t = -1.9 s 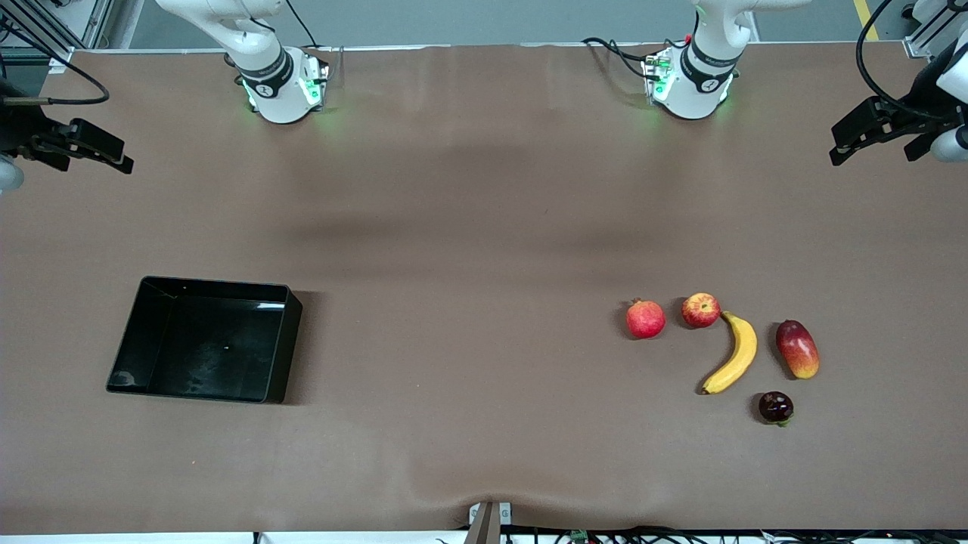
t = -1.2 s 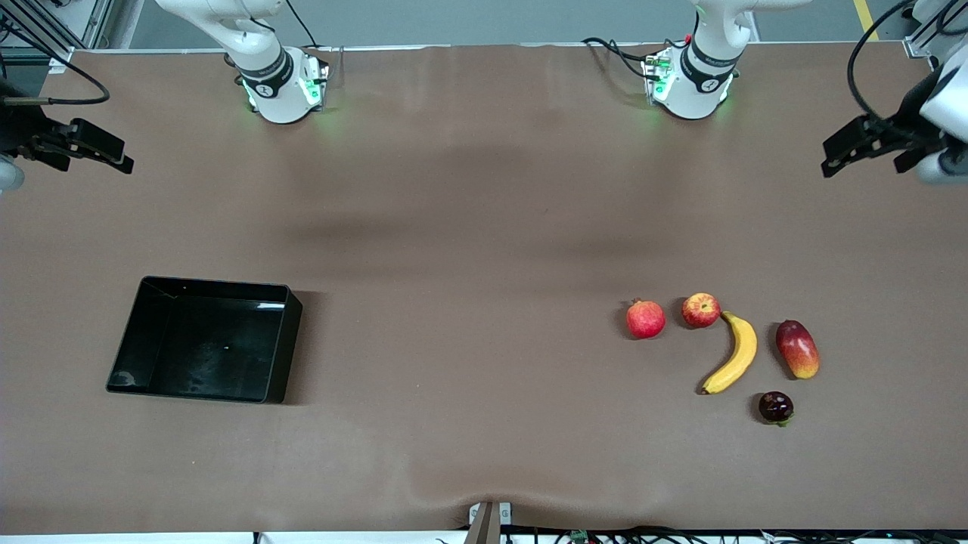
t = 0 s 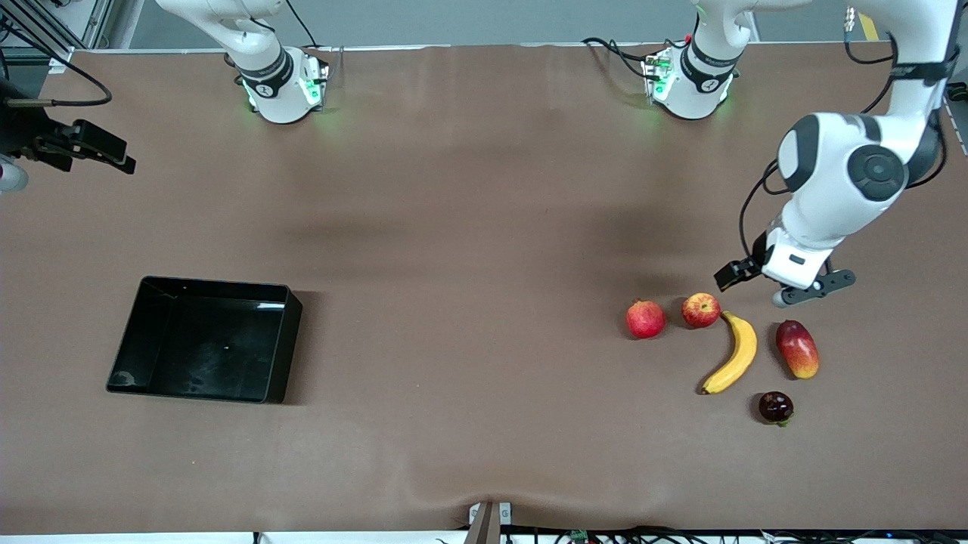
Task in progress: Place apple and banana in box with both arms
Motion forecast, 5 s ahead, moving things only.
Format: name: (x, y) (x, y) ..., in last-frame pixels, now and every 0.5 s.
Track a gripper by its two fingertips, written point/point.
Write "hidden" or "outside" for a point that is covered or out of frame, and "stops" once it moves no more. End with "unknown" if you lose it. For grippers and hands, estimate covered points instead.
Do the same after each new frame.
black box: (204, 340) (204, 340) (204, 340) (204, 340) (204, 340) (204, 340) (204, 340) (206, 333) (200, 320) (269, 306) (388, 297)
robot's left gripper: (722, 288)/(762, 274) (701, 305)/(736, 289) (690, 310)/(724, 295) (688, 318)/(721, 304) (689, 323)/(714, 312) (693, 329)/(721, 318) (697, 323)/(725, 312) (687, 319)/(715, 309) (680, 320)/(708, 307) stops
robot's right gripper: (73, 166)/(131, 168) (76, 167)/(134, 169) (81, 190)/(138, 190) (70, 238)/(122, 235) (94, 279)/(139, 279) (114, 305)/(155, 305) (132, 314)/(165, 312) (142, 314)/(144, 314) (120, 304)/(123, 303) (183, 290)/(186, 289) (308, 267)/(311, 267)

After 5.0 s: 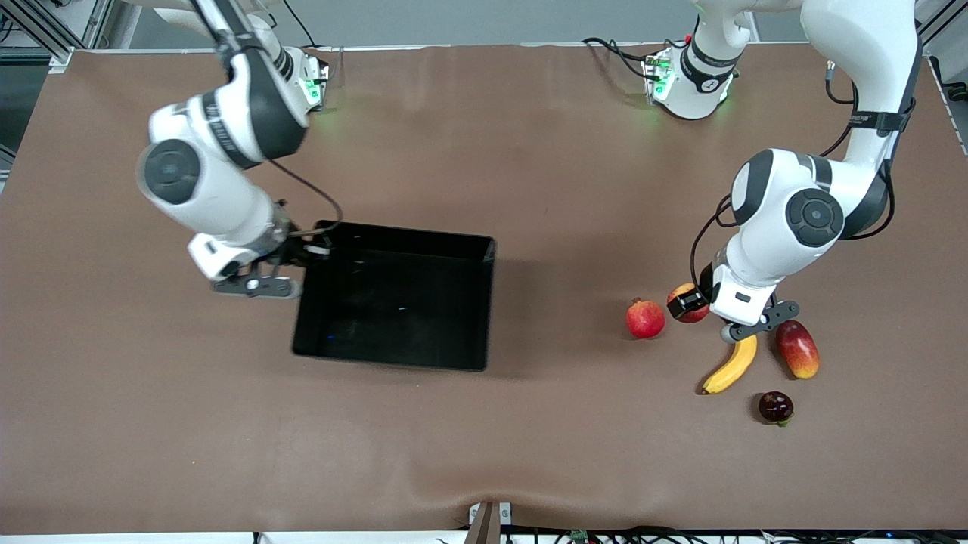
black box: (396, 296) (467, 294) (504, 295) stops
red-yellow apple: (688, 304) (640, 283) (603, 267) hidden hidden hidden hidden hidden hidden (551, 287) (551, 287)
robot's left gripper: (675, 314)/(703, 301) (651, 300)/(684, 289) (547, 259)/(580, 249) (525, 272)/(554, 262) (530, 291)/(558, 283) (536, 297)/(564, 288) (534, 295)/(562, 287) (527, 297)/(565, 285) (568, 301)/(612, 284) (680, 333)/(730, 327) (712, 347)/(759, 357)
robot's right gripper: (315, 266)/(317, 266) (401, 264)/(404, 264) (436, 259)/(439, 259) (415, 267)/(444, 273) (304, 274)/(348, 280) (203, 265)/(250, 268) (121, 234)/(169, 236) (98, 201)/(150, 200) (77, 180)/(139, 179) (61, 179)/(122, 183) (80, 186)/(137, 190)

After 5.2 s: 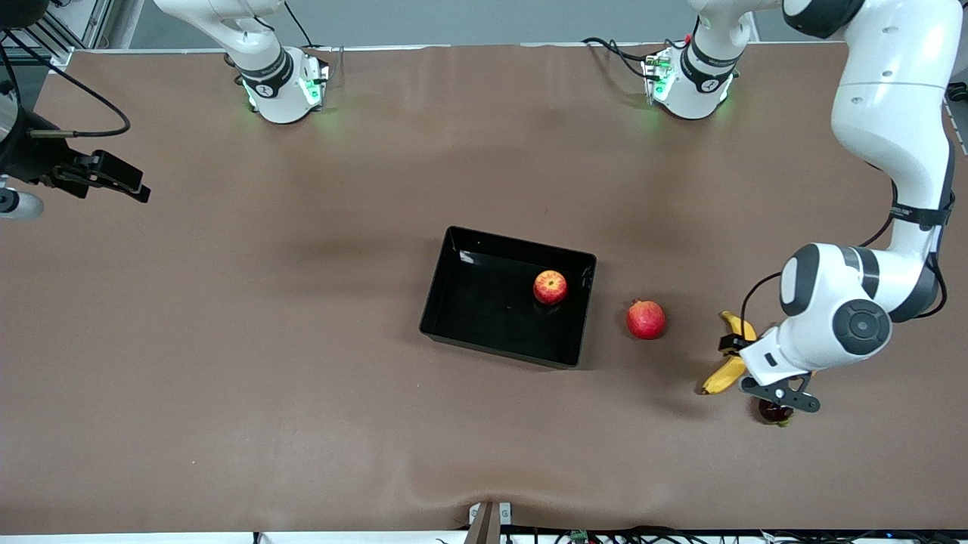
yellow banana: (735, 354) (735, 354) (735, 354) (708, 335) (613, 312) (529, 296) (487, 291) (478, 290) stops
robot's left gripper: (726, 353)/(769, 366) (726, 355)/(755, 367) (737, 358)/(753, 365) (714, 335)/(732, 342) (615, 310)/(633, 312) (524, 292)/(541, 292) (483, 287)/(499, 287) (477, 288)/(492, 289) (473, 285)/(489, 287) (469, 295)/(512, 298) (561, 298)/(614, 295)

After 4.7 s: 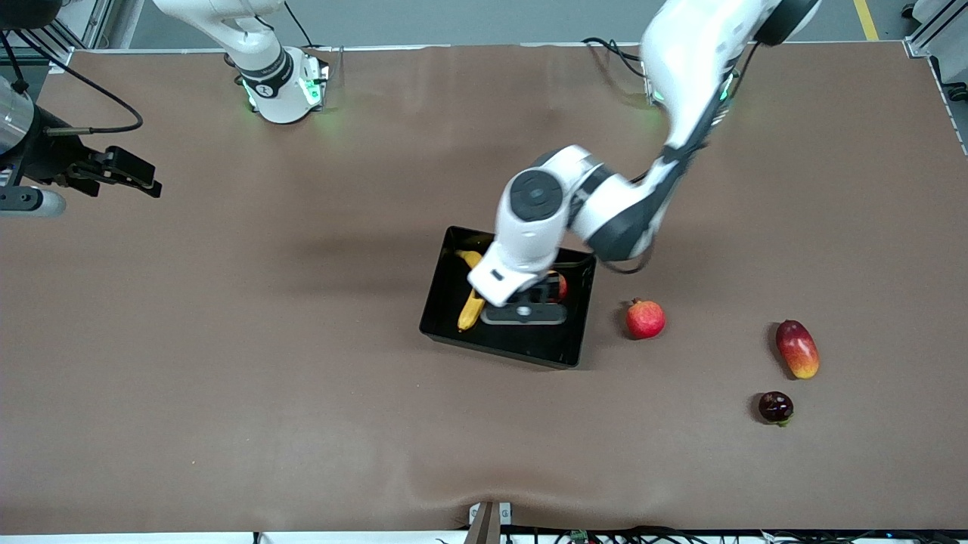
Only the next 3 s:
robot's left gripper: (493, 301)/(539, 301) (616, 303)/(672, 299) (728, 284)/(791, 278) (784, 237)/(853, 232) (791, 198)/(860, 191) (793, 188)/(861, 183) (819, 173)/(887, 170)

